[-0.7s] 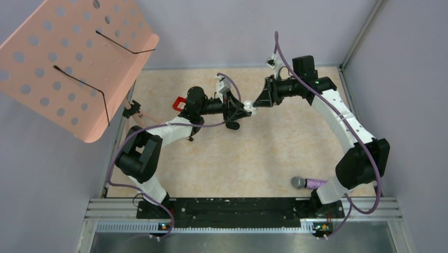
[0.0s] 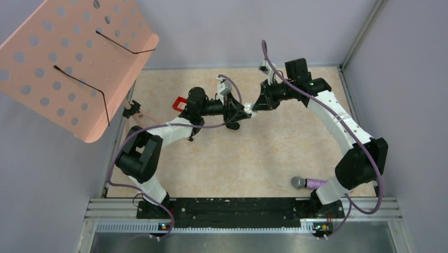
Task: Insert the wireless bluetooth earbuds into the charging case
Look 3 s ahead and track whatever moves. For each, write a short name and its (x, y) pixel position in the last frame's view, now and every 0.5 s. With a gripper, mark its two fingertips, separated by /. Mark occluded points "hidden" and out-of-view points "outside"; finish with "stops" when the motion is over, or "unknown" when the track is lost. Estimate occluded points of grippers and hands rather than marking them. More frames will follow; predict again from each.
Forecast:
white earbud charging case: (249, 109) (249, 112) (249, 113) (250, 116) (251, 122) (251, 127) (250, 133)
robot's left gripper: (250, 112)/(251, 116) (251, 115)/(251, 119) (251, 115)/(250, 119) (250, 116)/(250, 120) (250, 126)/(252, 127) (244, 129)/(255, 132) (218, 87)/(233, 95)
robot's right gripper: (253, 108)/(253, 108) (253, 113)/(253, 112) (255, 116)/(255, 108) (254, 118)/(257, 104) (270, 114)/(281, 107) (275, 110)/(289, 104) (287, 86)/(306, 84)

